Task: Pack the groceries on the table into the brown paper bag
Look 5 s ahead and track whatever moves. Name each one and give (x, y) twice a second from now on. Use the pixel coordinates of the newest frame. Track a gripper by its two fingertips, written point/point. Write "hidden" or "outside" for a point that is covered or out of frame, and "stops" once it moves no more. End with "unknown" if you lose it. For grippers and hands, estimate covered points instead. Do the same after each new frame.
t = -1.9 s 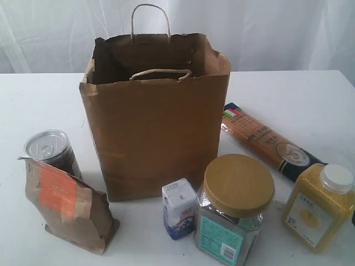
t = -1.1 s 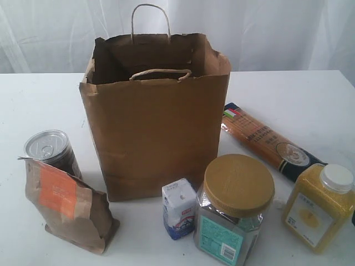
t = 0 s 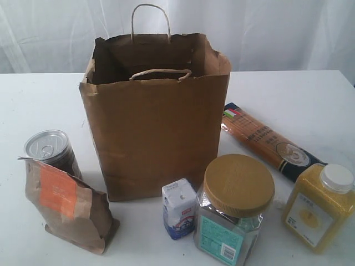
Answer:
clear jar with gold lid: (233, 209) (233, 209) (233, 209) (233, 209) (233, 209) (233, 209) (233, 209) (234, 209) (238, 209) (258, 176) (300, 71)
robot's right gripper: outside (353, 91)/(354, 91) (306, 122)/(306, 122) (221, 193)/(275, 152) (215, 200)/(261, 152) (209, 189)/(257, 144) (206, 190)/(257, 152) (207, 203)/(256, 164) (207, 207)/(253, 174) (226, 177)/(279, 141) (273, 34)/outside

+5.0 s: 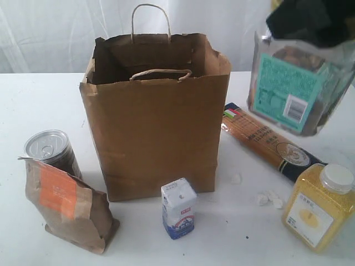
clear jar with gold lid: (302, 62) (253, 14) (183, 14) (161, 48) (157, 91) hidden hidden hidden hidden hidden hidden
robot's right gripper: (275, 22)/outside outside outside (115, 12)/outside (117, 57)/(165, 37) (119, 87)/(165, 70) (118, 98)/(163, 81) (118, 104)/(163, 87) (119, 105)/(163, 88) (115, 98)/(162, 80) (111, 74)/(162, 57)

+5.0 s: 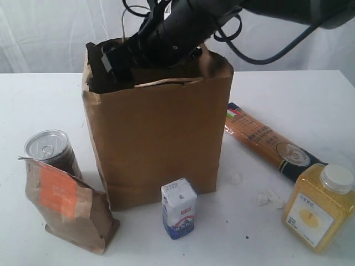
yellow grain bottle with white cap: (320, 208) (320, 208) (320, 208) (320, 208) (320, 208) (320, 208) (320, 208) (320, 208) (321, 207) (321, 126) (282, 26)
robot's right gripper: (111, 77)/(162, 60) (124, 9)/outside outside outside outside (339, 174)/outside (309, 173)/outside (292, 199)/(342, 179) (300, 205)/(328, 195) (315, 112)/(350, 103) outside

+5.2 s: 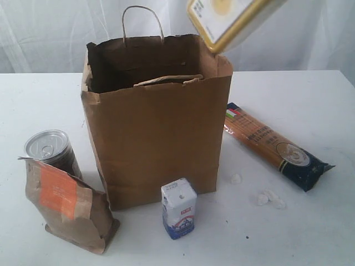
yellow grain bottle with white cap: (237, 4) (179, 41) (164, 68) (148, 71) (136, 74) (153, 65) (187, 62) (191, 84) hidden hidden hidden
robot's right gripper: outside (145, 18)/(175, 5) (141, 65)/(165, 51) (132, 54)/(157, 38) (110, 69)/(135, 54) (130, 56)/(155, 38) (175, 58)/(198, 42) (173, 85)/(195, 69) (177, 99)/(198, 83) (162, 103)/(199, 78) (154, 64)/(195, 38)

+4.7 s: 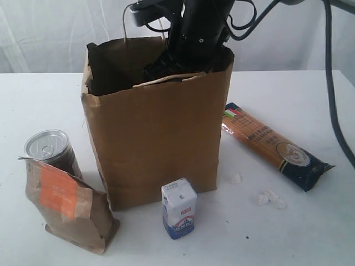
robot's right gripper: (160, 101)/(197, 76) (150, 32)/(196, 7) outside outside (324, 197)/outside (266, 208)/(296, 198) (254, 205)/(272, 198) (251, 207)/(267, 200) (259, 205)/(260, 205) (267, 190)/(268, 190) (276, 168)/(277, 168)

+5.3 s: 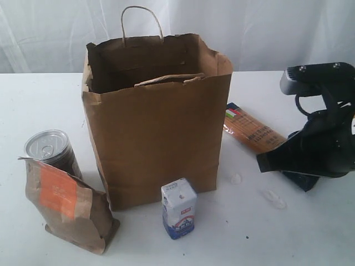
small white garlic clove: hidden hidden (249, 32) (220, 39) (192, 55) (183, 66) hidden hidden hidden hidden hidden
robot's right gripper: (279, 160)/(280, 159) (275, 94)/(276, 93) (260, 36)/(261, 36) (226, 43)/(227, 43) (191, 56)/(192, 56) (187, 70)/(188, 70) (179, 72)/(196, 67) outside outside outside (332, 169)/outside

